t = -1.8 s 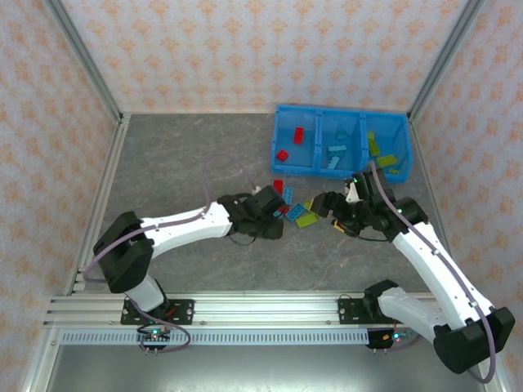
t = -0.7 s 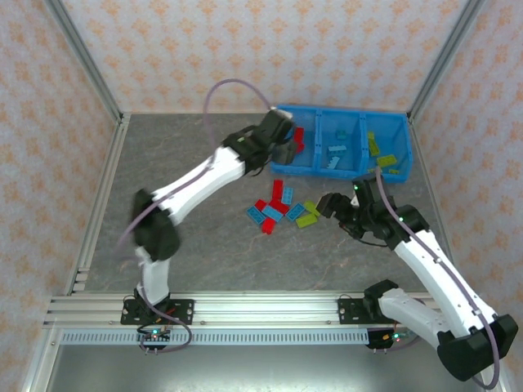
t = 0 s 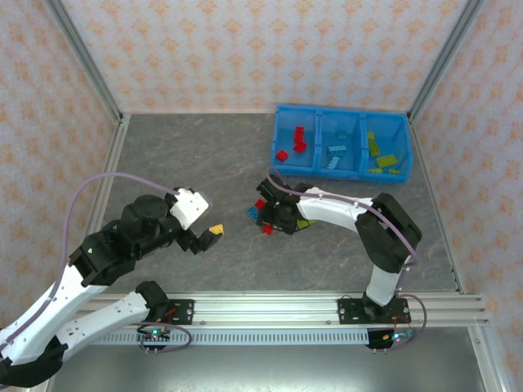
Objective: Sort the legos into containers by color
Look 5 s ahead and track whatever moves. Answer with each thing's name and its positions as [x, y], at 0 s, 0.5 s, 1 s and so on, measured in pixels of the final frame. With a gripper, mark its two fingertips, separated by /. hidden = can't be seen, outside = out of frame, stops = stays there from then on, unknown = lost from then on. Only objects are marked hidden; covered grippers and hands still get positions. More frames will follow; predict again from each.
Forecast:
red brick: [268, 225] [279, 229] hidden [297, 163] [297, 163] [297, 163] hidden hidden hidden hidden [297, 163]
blue brick: [256, 216] [256, 216] [256, 216] [256, 216] [256, 216] [256, 216] hidden hidden hidden [331, 157] [331, 157]
light blue brick: [333, 163] [333, 163] hidden [333, 163] hidden [333, 163] hidden hidden hidden [343, 163] [350, 163]
robot's left gripper: [198, 196]/[221, 224] [206, 202]/[226, 232] [204, 198]/[225, 226] [201, 189]/[231, 203] [226, 215]/[253, 205] [246, 219]/[265, 211] [246, 226]/[257, 221] [273, 213]/[281, 212] [325, 153]/[334, 154] [320, 138]/[335, 141] [266, 143]/[282, 150]
robot's right gripper: [263, 223]/[280, 228] [277, 224]/[284, 227] [298, 143]/[305, 145] [287, 136]/[303, 139] [303, 154]/[325, 159] [315, 193]/[337, 198] [311, 193]/[333, 199] [297, 202]/[315, 207] [347, 189]/[368, 200] [351, 198]/[372, 209] [328, 204]/[350, 213]

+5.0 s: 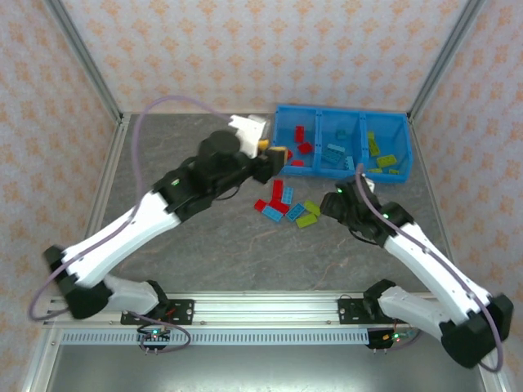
green brick: [313, 208] [313, 208] hidden hidden [377, 149] [378, 145] stops
green brick: [306, 220] [306, 220] [306, 221] [306, 222] [306, 222] [306, 222] [306, 222] [306, 222] [309, 223] [317, 223] [358, 181]
robot's left gripper: [268, 143]/[284, 149] [217, 193]/[239, 222] [215, 200]/[233, 232] [221, 204]/[237, 238] [224, 206]/[239, 239] stops
robot's right gripper: [329, 204]/[351, 213] [307, 198]/[331, 210] [308, 203]/[323, 210] [329, 188]/[342, 198] [389, 139]/[397, 155] [377, 153]/[391, 174] [322, 210]/[339, 223] [306, 218]/[323, 230] [305, 218]/[322, 229] [319, 227]/[322, 229] [361, 186]/[362, 188]

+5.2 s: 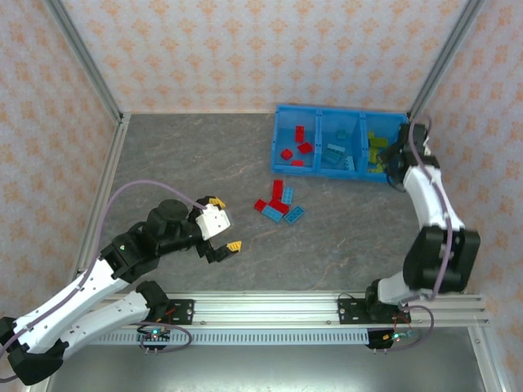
blue brick: [294, 215] [294, 215] [294, 215] [294, 215] [295, 216] [296, 218] [302, 222] [328, 187] hidden hidden [349, 149]
robot's left gripper: [225, 208]/[240, 241] [221, 204]/[238, 236] [221, 196]/[245, 218] [227, 202]/[254, 215] [222, 203]/[249, 216] [222, 203]/[250, 216] [234, 208]/[258, 224] [264, 225]/[276, 252] [245, 208]/[267, 228] [237, 199]/[264, 199] [268, 183]/[285, 183]
robot's right gripper: [387, 162]/[388, 163] [384, 149]/[394, 161] [332, 185]/[348, 195] [295, 210]/[314, 219] [288, 208]/[302, 214] [293, 209]/[308, 216] [298, 219]/[305, 222] [322, 190]/[329, 194] [340, 137]/[352, 143] [328, 159]/[345, 166] [309, 203]/[328, 211]

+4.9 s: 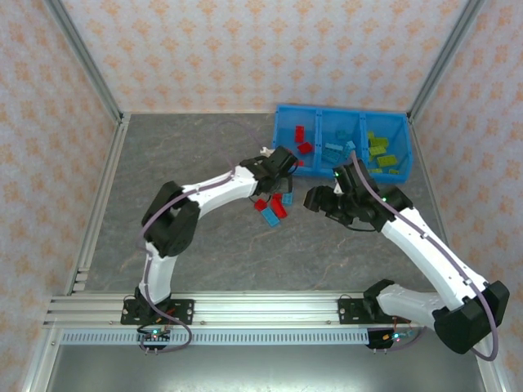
long red brick: [278, 189] [278, 189] [273, 196] [277, 182] hidden hidden [284, 136] stops
long red brick: [279, 208] [279, 208] [280, 214] [281, 216] [281, 216] [281, 216] [281, 216] hidden hidden hidden [288, 144]
robot's left gripper: [266, 183]/[284, 183] [268, 183]/[281, 183] [273, 187]/[279, 187] [272, 174]/[278, 174] [286, 126]/[299, 129] [279, 121]/[294, 124] [235, 174]/[247, 185] [203, 202]/[222, 231] [209, 204]/[227, 237] [209, 195]/[231, 225] [200, 195]/[225, 222]
robot's right gripper: [309, 203]/[327, 210] [313, 207]/[331, 216] [313, 207]/[331, 216] [314, 203]/[331, 213] [319, 201]/[336, 212] [317, 205]/[335, 215] [284, 221]/[303, 220] [282, 215]/[289, 214] [290, 215]/[295, 215] [297, 145]/[302, 147] [295, 136]/[309, 139]

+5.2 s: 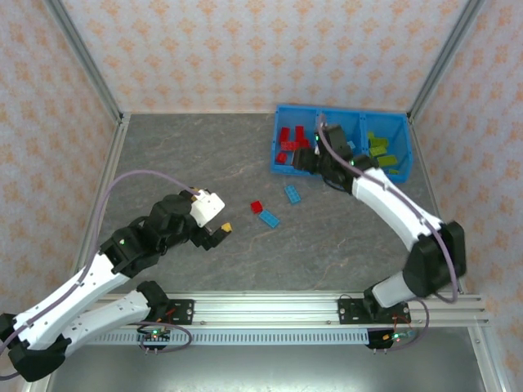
blue brick: [292, 194] hidden [292, 195] [304, 181] [316, 166] [328, 152] [328, 155] [327, 158] stops
robot's left gripper: [203, 196]/[227, 222] [204, 196]/[227, 222] [205, 196]/[228, 223] [206, 197]/[229, 224] [207, 197]/[229, 224] [204, 197]/[229, 220] [210, 194]/[240, 192] [240, 206]/[263, 198] [254, 209]/[262, 206] [289, 155]/[296, 154] [288, 129]/[303, 130]
robot's right gripper: [298, 158]/[316, 161] [288, 197]/[308, 195] [289, 196]/[296, 195] [306, 202]/[312, 202] [349, 137]/[355, 139] [338, 122]/[355, 128] [309, 164]/[330, 168] [298, 196]/[319, 204] [299, 200]/[320, 209] [305, 193]/[325, 203] [314, 190]/[334, 200]

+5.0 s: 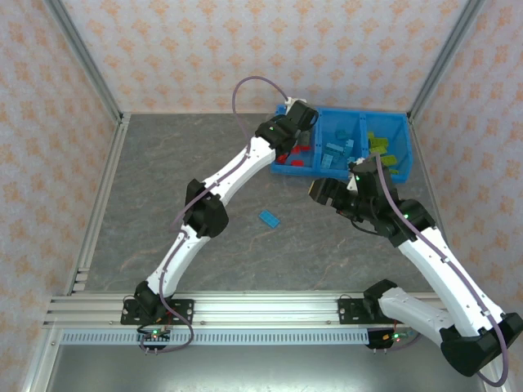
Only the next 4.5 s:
blue brick: [269, 218] [269, 218] [269, 218] [271, 220] [277, 225] hidden [332, 137] stops
robot's left gripper: [287, 128]/[303, 130] [257, 128]/[278, 131] [206, 183]/[231, 208] [203, 214]/[220, 246] [207, 210]/[223, 241] [240, 202]/[256, 233] [232, 195]/[256, 217] [171, 186]/[204, 190] [148, 197]/[179, 195] [155, 188]/[184, 185]
robot's right gripper: [314, 190]/[334, 200] [310, 192]/[332, 201] [265, 203]/[288, 200] [263, 223]/[277, 218] [275, 221]/[281, 219] [325, 159]/[331, 161] [331, 120]/[344, 127] [349, 160]/[372, 169] [357, 186]/[384, 194] [357, 180]/[384, 188]

